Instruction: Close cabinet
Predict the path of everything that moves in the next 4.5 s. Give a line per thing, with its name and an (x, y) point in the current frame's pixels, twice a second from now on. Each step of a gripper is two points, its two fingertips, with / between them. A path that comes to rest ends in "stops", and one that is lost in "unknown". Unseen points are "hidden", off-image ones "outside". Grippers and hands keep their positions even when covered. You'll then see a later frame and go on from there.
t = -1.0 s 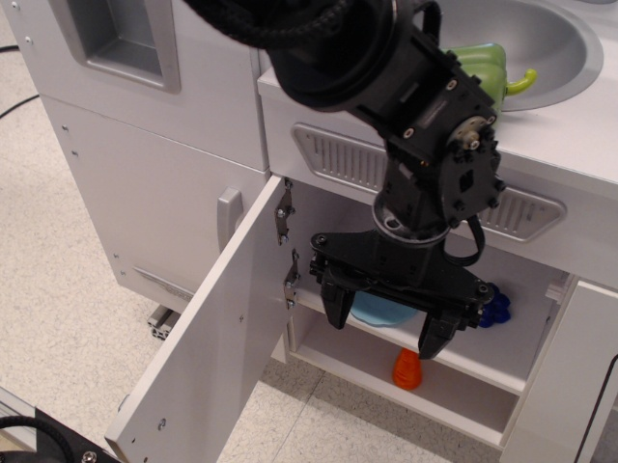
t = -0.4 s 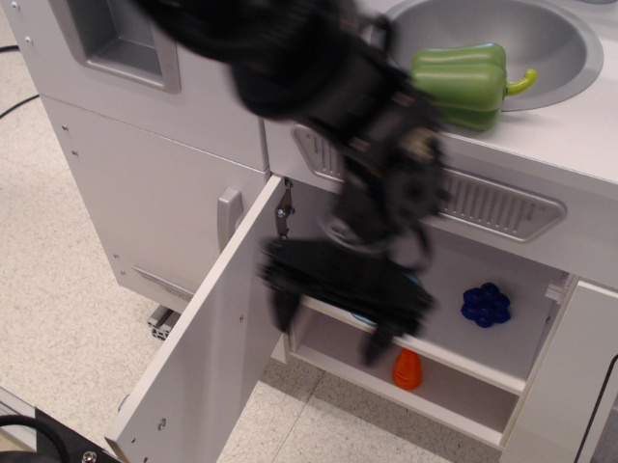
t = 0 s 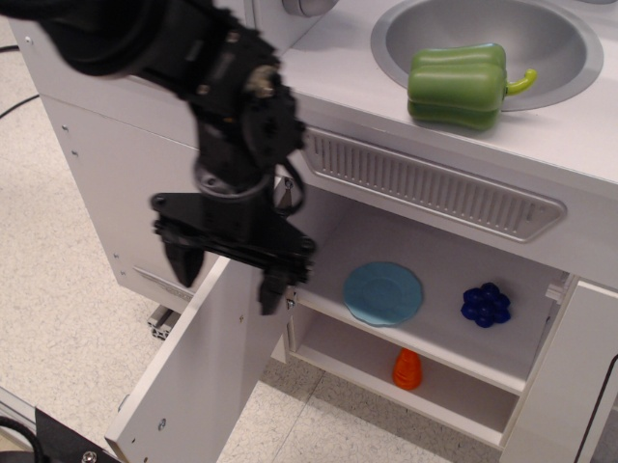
white cabinet door: (210, 359) (229, 368) (248, 376) (328, 368) (372, 345) (372, 345) (372, 345) (392, 327) (411, 298) (414, 292)
black robot gripper: (186, 287)/(267, 313) (202, 307)/(282, 335) (217, 328)/(297, 357) (305, 335)/(389, 361) (363, 328)/(456, 354) (312, 358)/(394, 386) (262, 389)/(333, 419) (331, 375)/(405, 394) (379, 354)/(453, 361) (377, 361)/(451, 370)

